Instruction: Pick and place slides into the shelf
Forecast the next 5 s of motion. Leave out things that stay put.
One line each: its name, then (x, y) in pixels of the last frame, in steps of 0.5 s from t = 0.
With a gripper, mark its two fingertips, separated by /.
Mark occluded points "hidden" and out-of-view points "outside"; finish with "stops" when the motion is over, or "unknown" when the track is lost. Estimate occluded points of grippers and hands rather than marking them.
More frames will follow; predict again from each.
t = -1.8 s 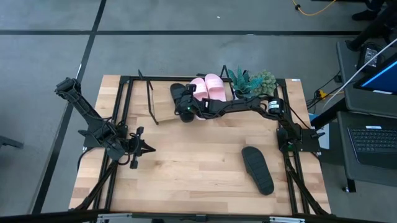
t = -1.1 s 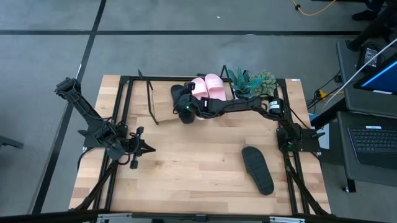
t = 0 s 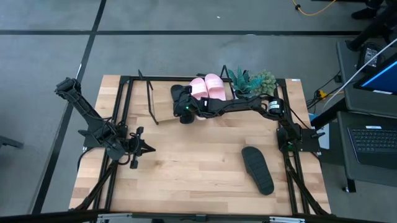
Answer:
robot's right gripper: (176, 102)/(176, 98) (178, 101)/(178, 97) (180, 99)/(180, 95) (181, 96)/(181, 96) (181, 95)/(181, 94) (181, 93)/(181, 93) (182, 96)/(182, 92) (181, 97)/(182, 93) (178, 104)/(178, 99) (182, 101)/(182, 101) (189, 117)/(190, 117)

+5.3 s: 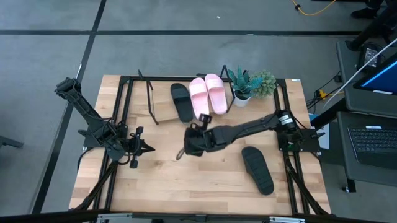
robot's right gripper: (193, 129)/(193, 129) (213, 136)/(213, 136) (228, 155)/(229, 155) (233, 171)/(233, 171) (236, 176)/(236, 176) (237, 186)/(237, 186) (246, 186)/(247, 186) (244, 185)/(249, 181) (245, 186)/(250, 181) (249, 184)/(254, 179) (254, 181)/(259, 177)

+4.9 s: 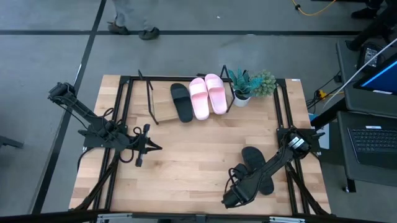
robot's right gripper: (254, 181)/(259, 177) (252, 181)/(257, 176) (252, 178)/(257, 174) (256, 173)/(261, 168) (254, 169)/(258, 165) (254, 168)/(257, 165) (249, 161)/(252, 158) (246, 156)/(249, 154) (247, 155)/(247, 155) (239, 154)/(239, 153) (237, 155)/(241, 151)

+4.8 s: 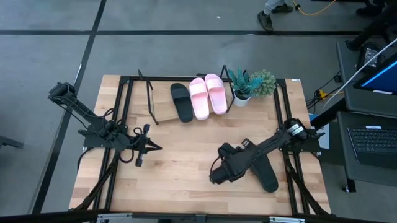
robot's right gripper: (237, 154)/(238, 152) (237, 155)/(242, 149) (239, 158)/(244, 153) (240, 161)/(245, 156) (239, 148)/(240, 148) (259, 141)/(259, 141) (265, 141)/(265, 141) (263, 144)/(265, 142) (260, 145)/(264, 141) (257, 147)/(261, 143) (256, 148)/(261, 144)

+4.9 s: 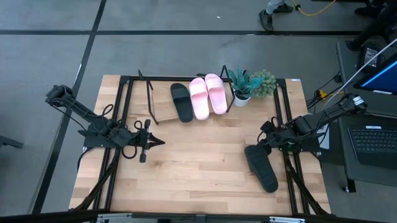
black slide sandal: (261, 168) (261, 169) (260, 175) (259, 176) (261, 181) stops
robot's right gripper: (257, 147)/(262, 143) (256, 152)/(260, 148) (249, 162)/(252, 158) (248, 166)/(250, 161) (251, 165)/(251, 165) (245, 164)/(245, 164) (243, 161)/(243, 161) (240, 158)/(240, 158) stops

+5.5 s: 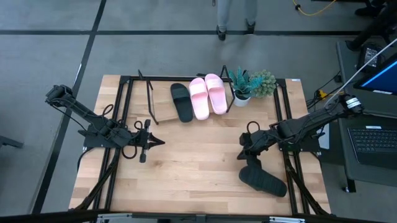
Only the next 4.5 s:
robot's right gripper: (237, 160)/(237, 160) (236, 162)/(236, 162) (233, 171)/(233, 171) (226, 187)/(226, 187) (226, 192)/(226, 192) (226, 192)/(226, 192) (235, 192)/(237, 190) (233, 196)/(238, 189) (227, 203)/(231, 195) (231, 193)/(236, 185)

